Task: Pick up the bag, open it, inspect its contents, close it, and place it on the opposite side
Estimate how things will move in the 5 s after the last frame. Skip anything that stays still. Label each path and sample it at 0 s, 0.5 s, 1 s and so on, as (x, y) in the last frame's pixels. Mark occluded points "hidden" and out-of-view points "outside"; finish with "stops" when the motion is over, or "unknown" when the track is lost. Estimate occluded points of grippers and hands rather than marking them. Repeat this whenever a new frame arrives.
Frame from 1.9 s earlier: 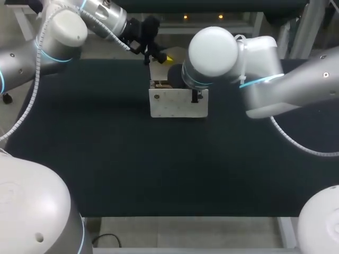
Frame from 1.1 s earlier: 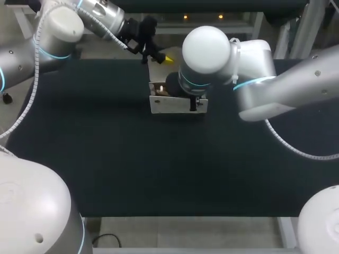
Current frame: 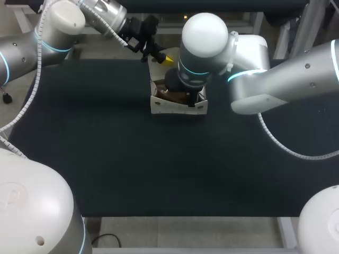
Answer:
white handbag: (178, 84) (178, 84) (178, 84) (178, 85) (177, 88) (175, 94) (173, 97) (170, 101) (166, 104) (165, 106) (164, 108)
robot's left gripper: (170, 59) (170, 59) (170, 59) (170, 59) (171, 59) (168, 68) (168, 75) (168, 75) (161, 80) (162, 87) (160, 88)
robot's right gripper: (190, 90) (190, 90) (190, 90) (189, 83) (191, 75) (193, 78) (194, 98) (197, 95) (186, 114) (185, 123) (181, 124)

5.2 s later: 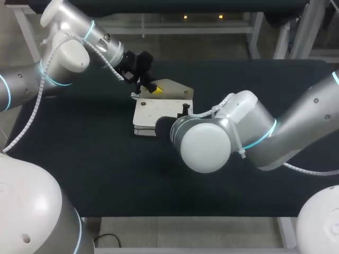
white handbag: (163, 108) (163, 109) (164, 108) (163, 109) (163, 111) (163, 112) (163, 114) stops
robot's left gripper: (160, 89) (161, 89) (162, 88) (162, 92) (161, 97) (158, 89) (158, 94) (158, 100) (155, 112) (156, 109) (156, 109)

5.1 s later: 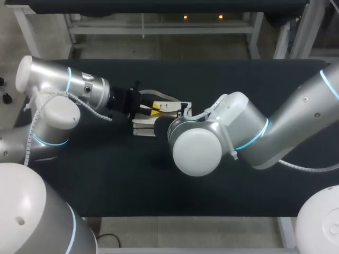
robot's left gripper: (156, 110) (155, 111) (153, 111) (156, 107) (153, 108) (156, 108) (153, 103) (147, 105) (142, 107) (141, 106) (134, 98)
robot's right gripper: (180, 122) (179, 122) (179, 122) (179, 122) (178, 121) (180, 121) (180, 120) (188, 112) (194, 103) (193, 101) (203, 93)

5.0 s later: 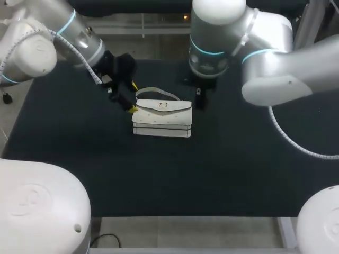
robot's left gripper: (134, 98) (131, 104) (130, 104) (124, 102) (125, 102) (129, 105) (133, 106) (135, 104) (136, 102) (138, 102) (139, 104)
robot's right gripper: (203, 93) (214, 96) (216, 96) (219, 97) (214, 100) (212, 102) (202, 106) (194, 108) (189, 108) stops

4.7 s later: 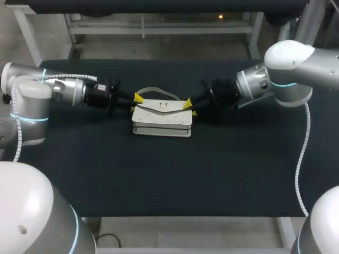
white handbag: (162, 116) (163, 117) (163, 117) (163, 118) (162, 118) (160, 117) (164, 117) (176, 115) (187, 114) (202, 109) (234, 98)
robot's left gripper: (139, 103) (139, 104) (139, 106) (138, 104) (128, 105) (121, 106) (114, 106) (105, 101) (102, 97) (92, 95) (81, 88)
robot's right gripper: (188, 110) (189, 110) (190, 111) (191, 110) (196, 115) (191, 118) (191, 116) (208, 113) (215, 109) (229, 106) (263, 93)

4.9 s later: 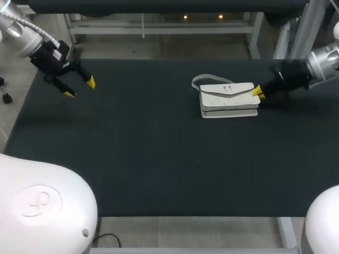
white handbag: (229, 98) (254, 94) (255, 94) (276, 88) (286, 82) (289, 81) (292, 80) (296, 79) (298, 79) (304, 79) (304, 79)
robot's left gripper: (81, 88) (81, 85) (79, 84) (70, 79) (69, 78) (68, 78) (69, 76) stops
robot's right gripper: (257, 95) (281, 90) (282, 90) (304, 82) (313, 75) (320, 74) (321, 74) (324, 73) (326, 74) (332, 75) (335, 73)

